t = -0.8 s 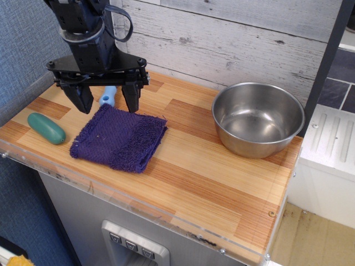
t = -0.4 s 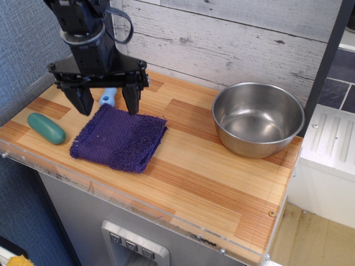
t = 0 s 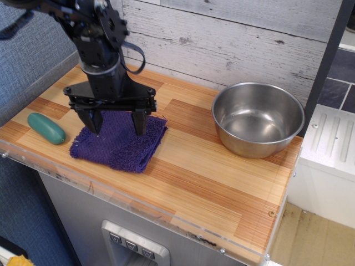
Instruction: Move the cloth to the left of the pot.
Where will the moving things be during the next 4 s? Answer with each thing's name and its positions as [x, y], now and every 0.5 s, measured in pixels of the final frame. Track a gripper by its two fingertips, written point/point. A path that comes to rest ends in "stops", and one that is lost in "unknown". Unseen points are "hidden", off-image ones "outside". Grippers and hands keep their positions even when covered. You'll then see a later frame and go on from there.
purple cloth: [119, 139] [119, 138] [120, 135] [137, 123] [158, 111] [170, 106] [176, 105] stops
black gripper: [97, 135]/[141, 135] [98, 143]/[140, 144] [101, 146]/[141, 146] [120, 133]/[158, 133] [141, 120]/[178, 120] [152, 113]/[190, 113] [162, 110]/[199, 109] [164, 84]/[204, 80] [164, 71]/[204, 66]

